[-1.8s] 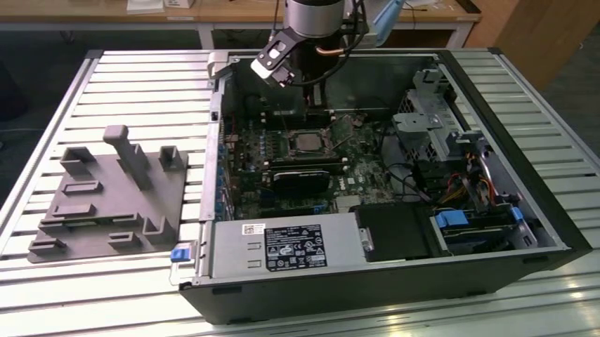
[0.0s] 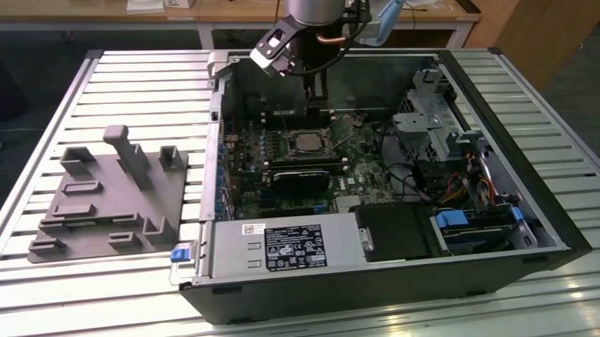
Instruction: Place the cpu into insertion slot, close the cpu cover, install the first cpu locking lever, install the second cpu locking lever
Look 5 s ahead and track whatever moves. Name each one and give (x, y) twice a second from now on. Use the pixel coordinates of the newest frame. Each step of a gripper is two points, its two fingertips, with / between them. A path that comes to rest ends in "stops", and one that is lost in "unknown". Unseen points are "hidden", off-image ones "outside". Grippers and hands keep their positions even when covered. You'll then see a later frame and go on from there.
gripper: (312, 119)/(312, 119) (313, 119)/(313, 119) (322, 119)/(322, 119) (333, 118)/(333, 118) (345, 117)/(345, 117) (357, 117)/(357, 116) (363, 116)/(363, 116) (363, 119)/(363, 119) (362, 123)/(362, 123) (361, 126)/(361, 126) (359, 129)/(359, 129)

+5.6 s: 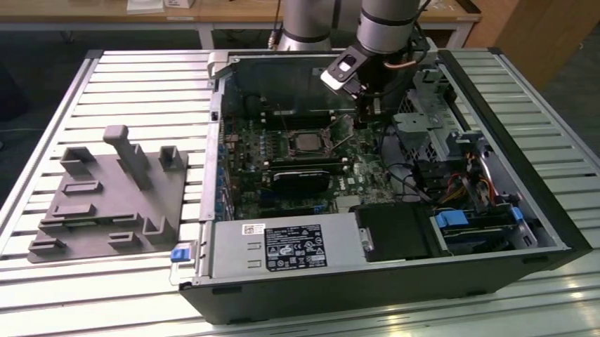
metal CPU socket cover: (342, 130) (341, 130) (340, 129) (338, 129) (337, 128) (332, 127) (327, 127) (323, 129) (319, 131) (315, 134) (312, 136)
gripper: (358, 132)/(358, 132) (357, 132)/(357, 132) (351, 133)/(351, 132) (348, 133)/(348, 132) (346, 133)/(346, 133) (339, 133)/(339, 133) (332, 134)/(332, 133) (329, 134)/(329, 134) (324, 134)/(324, 134) stops

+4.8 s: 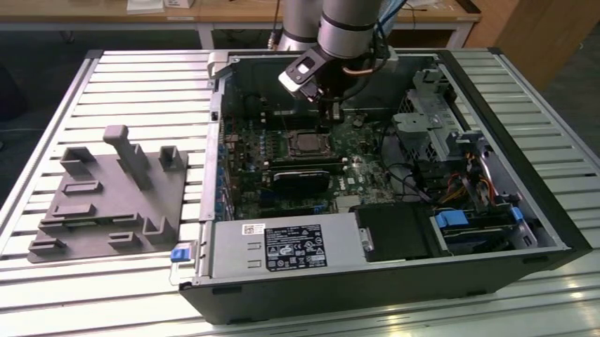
gripper: (322, 136)/(322, 136) (320, 138)/(320, 137) (317, 138)/(317, 138) (314, 139)/(314, 139) (312, 140)/(312, 139) stops

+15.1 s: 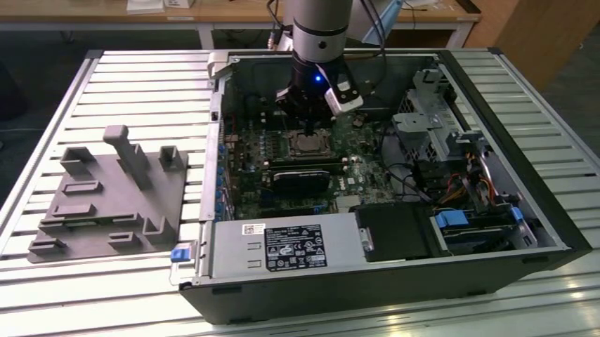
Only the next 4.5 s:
gripper: (309, 137)/(308, 136) (309, 135)/(308, 135) (309, 131)/(309, 131) (310, 126)/(309, 126) (310, 126)/(309, 126) (305, 126)/(304, 126) (296, 126)/(296, 126) (288, 127)/(288, 127) (282, 127)/(282, 127) (279, 126)/(278, 126)

